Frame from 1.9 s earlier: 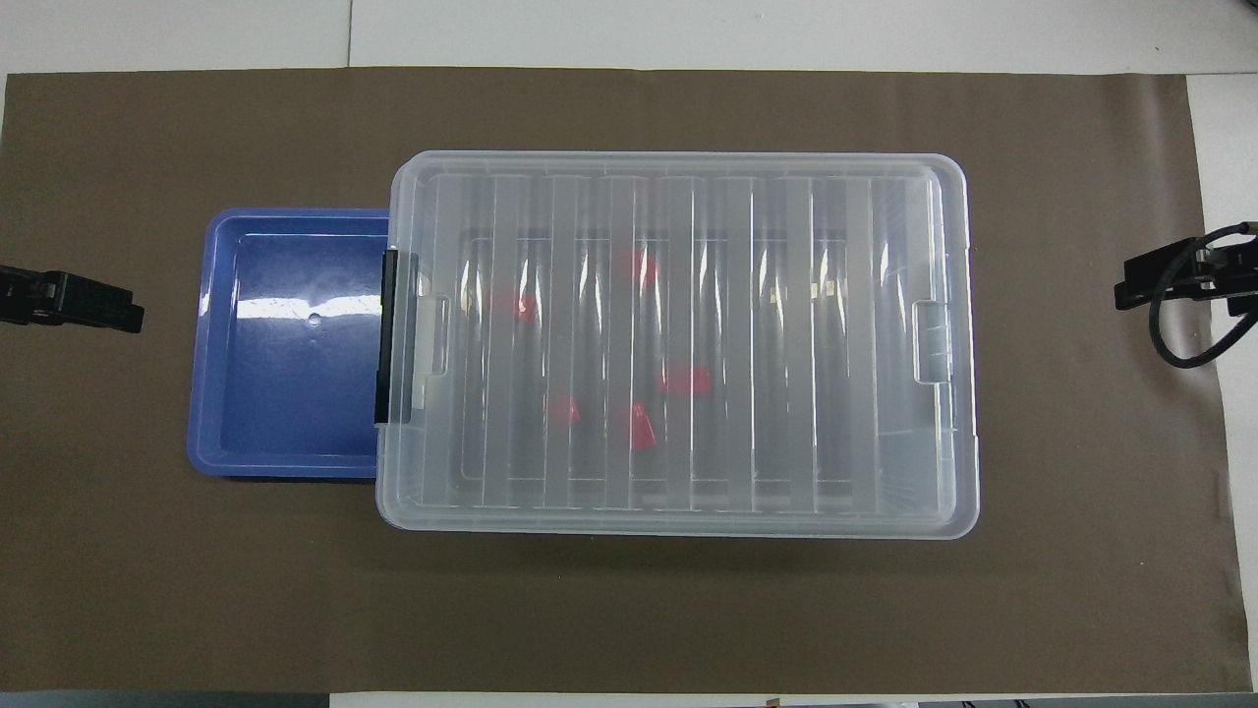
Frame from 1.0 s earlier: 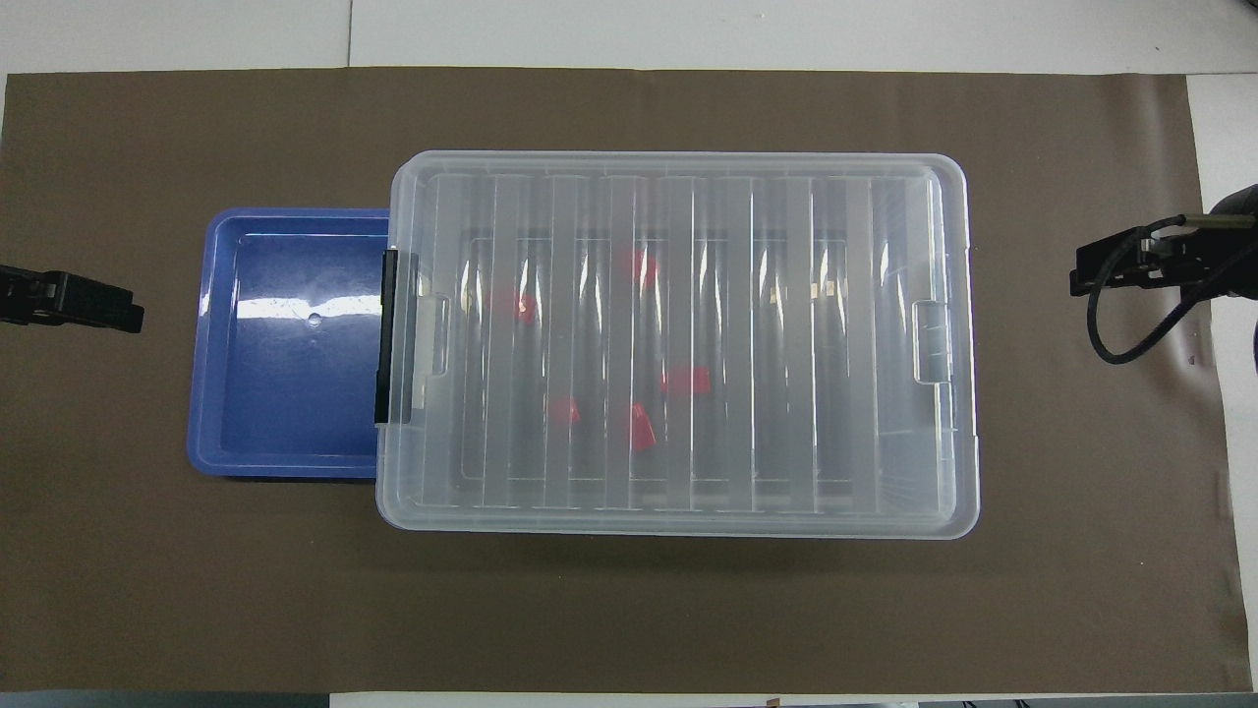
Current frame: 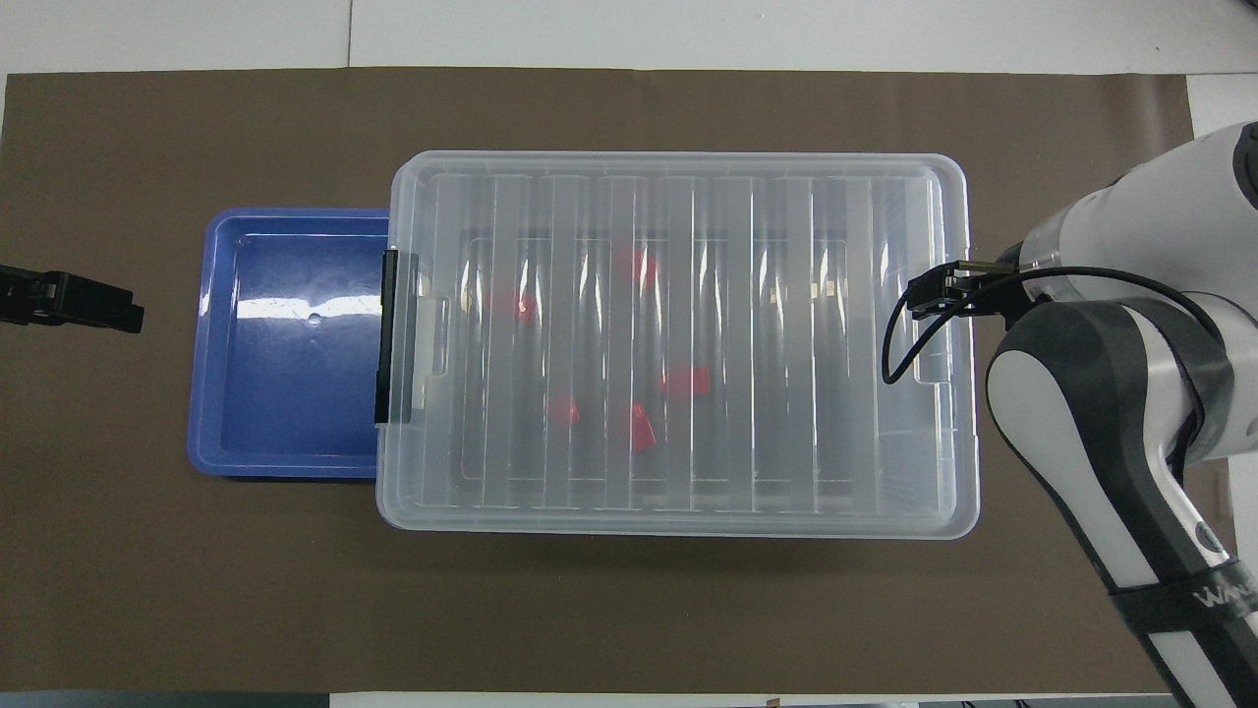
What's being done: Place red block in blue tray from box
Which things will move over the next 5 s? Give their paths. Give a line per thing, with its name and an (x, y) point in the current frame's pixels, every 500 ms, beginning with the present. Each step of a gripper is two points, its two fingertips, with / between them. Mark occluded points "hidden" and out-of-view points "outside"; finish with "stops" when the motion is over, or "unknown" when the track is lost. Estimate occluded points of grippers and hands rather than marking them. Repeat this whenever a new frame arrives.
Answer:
clear plastic lid: (680, 342) (680, 342) (681, 342) (705, 341) (750, 342) (804, 344) (825, 346) (859, 346) (896, 346) (912, 346) (913, 346)
robot's left gripper: (121, 315)/(13, 309) (121, 315)/(13, 309) (121, 315)/(13, 309) (121, 315)/(13, 309) (121, 315)/(13, 309) (123, 315)/(15, 308) (203, 311)/(95, 313) (373, 304)/(278, 340) (451, 298)/(384, 362) (518, 287)/(469, 350) (532, 280)/(490, 339)
robot's right gripper: (1005, 316)/(921, 306) (1021, 335)/(938, 324) (1024, 344)/(942, 332) (1062, 335)/(980, 327) (1110, 335)/(1028, 329) (1158, 338)/(1076, 335) (1185, 340)/(1103, 339) (1219, 341)/(1136, 344) (1256, 345)/(1174, 350) outside/(1191, 354) (1250, 327)/(1163, 333)

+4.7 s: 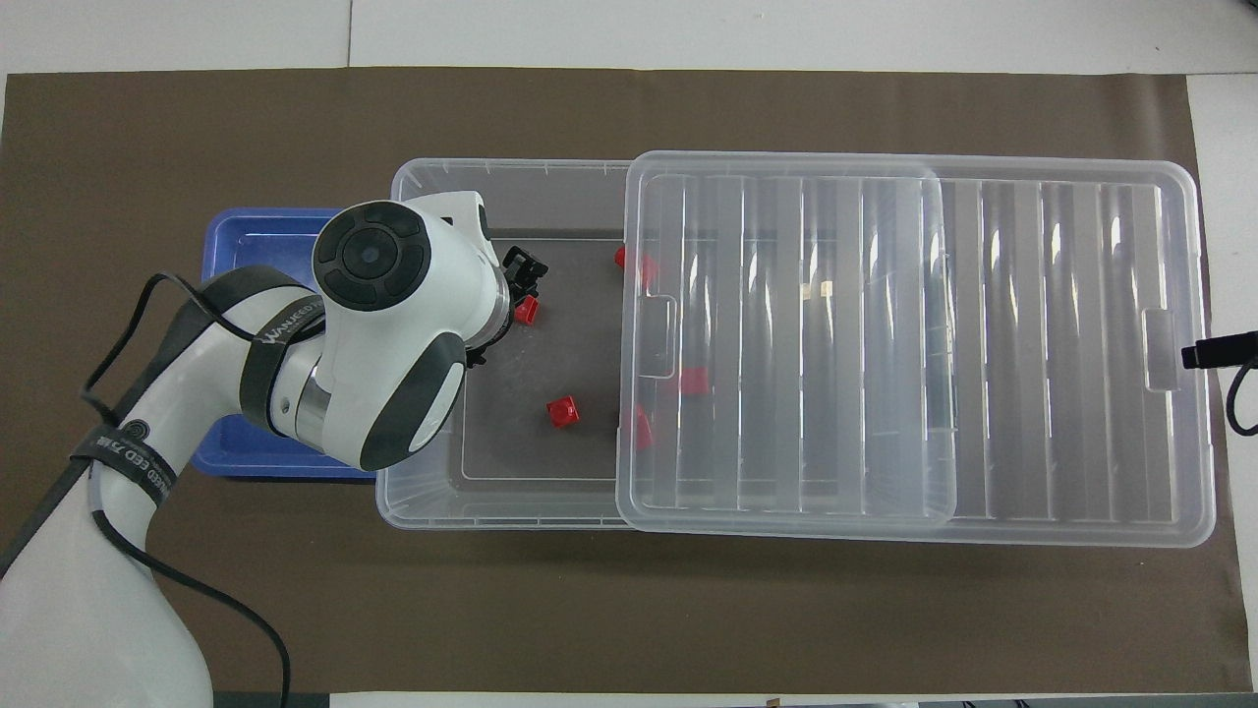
red block: (511, 305) (511, 305) (511, 305) (513, 307) (510, 315) (498, 339) (438, 338) (313, 315) (287, 323) (293, 329) (303, 328)
robot's left gripper: (525, 283)/(479, 344) (533, 276)/(493, 334) (532, 278)/(494, 334) (529, 284)/(495, 332) (518, 298)/(503, 318) (507, 324)/(488, 346) (457, 330)/(429, 345) (321, 313)/(289, 317) (295, 336)/(267, 337) (303, 333)/(277, 333) (319, 331)/(283, 330)
robot's right gripper: outside/(1189, 352) (1241, 321)/(1150, 326) outside/(1192, 330) outside/(1178, 330) outside/(1156, 329) outside/(1155, 324) outside/(1152, 324) stops

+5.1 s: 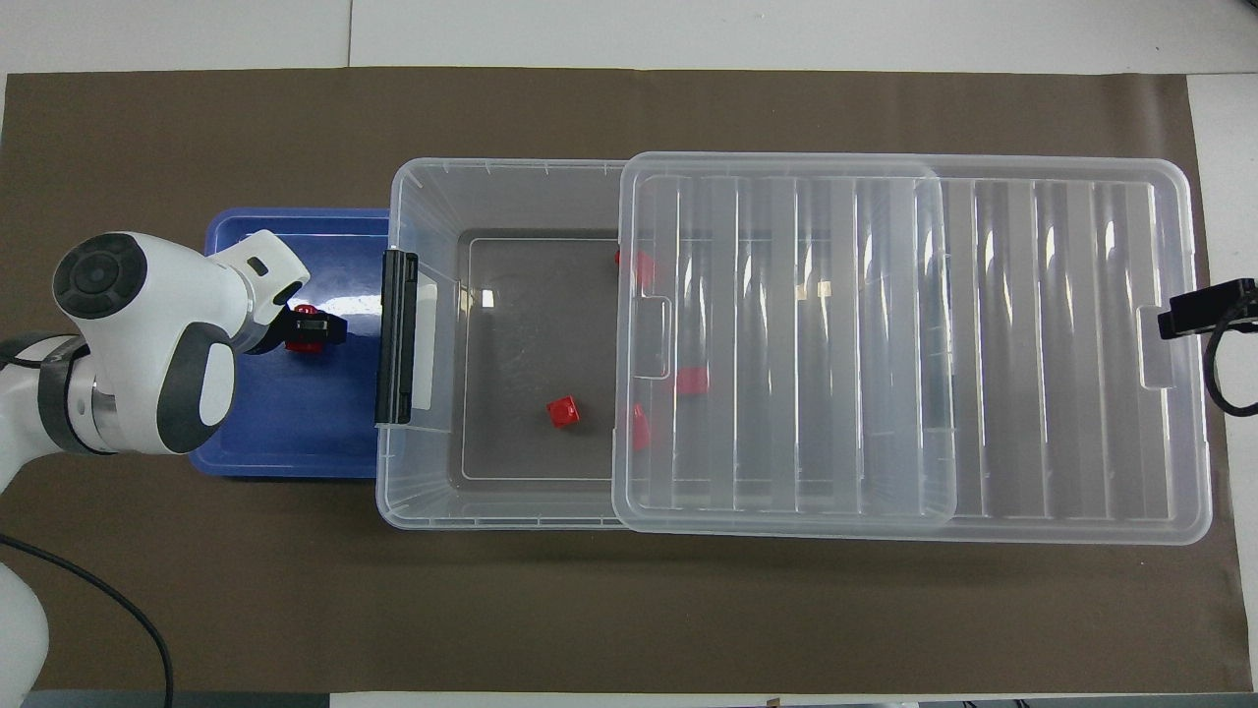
clear plastic lid: (908, 346) (908, 346) (908, 346) (908, 346) (880, 345) (844, 343) (791, 342) (763, 342) (724, 342) (705, 344) (700, 344)
robot's left gripper: (324, 329)/(276, 328) (294, 314)/(215, 311) (215, 297)/(115, 295) (157, 288)/(49, 290) (126, 297)/(19, 299) (128, 298)/(21, 298) (149, 301)/(43, 298) stops
robot's right gripper: outside/(1166, 324) outside outside (1210, 337)/(1209, 337) (1192, 342)/(1191, 342) (1139, 336)/(1138, 336) (1079, 334)/(1078, 334) (1054, 335)/(1053, 335) (1013, 336)/(1012, 336) (993, 337)/(993, 337) (992, 338)/(991, 338)

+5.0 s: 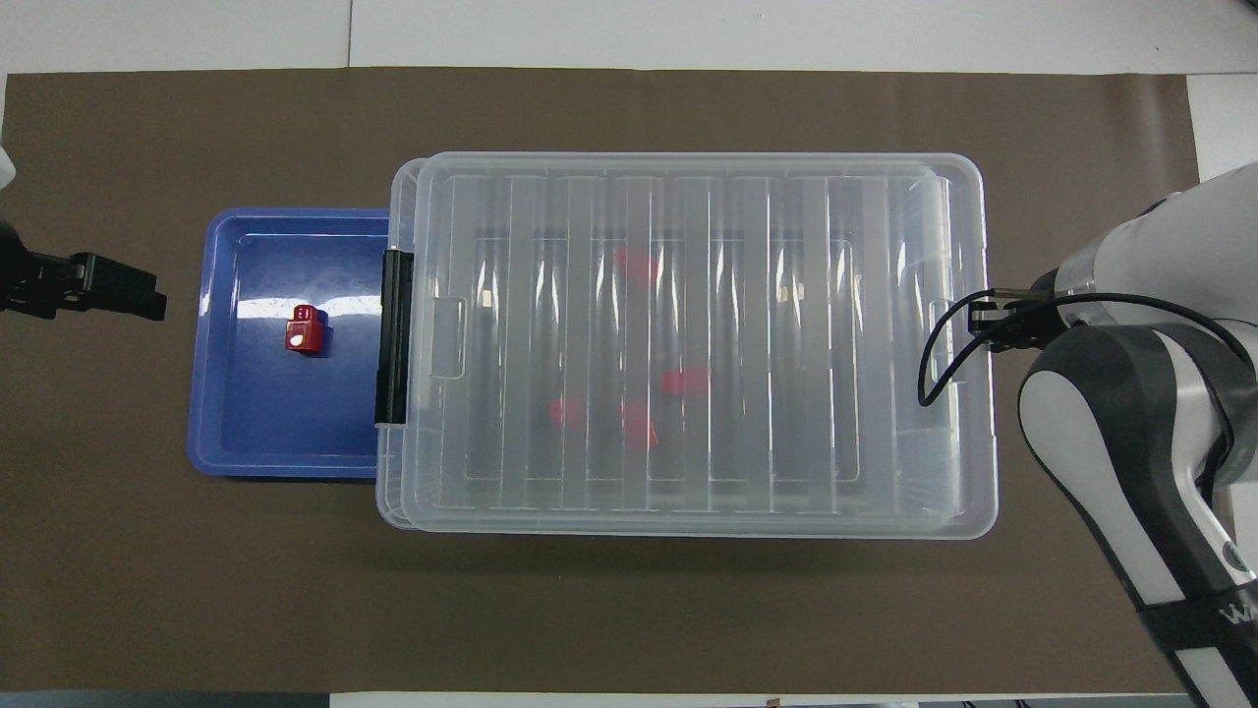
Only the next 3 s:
robot's right gripper: (992, 338)/(991, 338) (991, 338)/(990, 338) (978, 339)/(977, 339) (977, 338)/(976, 338) (1032, 331)/(1031, 331) (1166, 353)/(1101, 347) outside/(1151, 341)

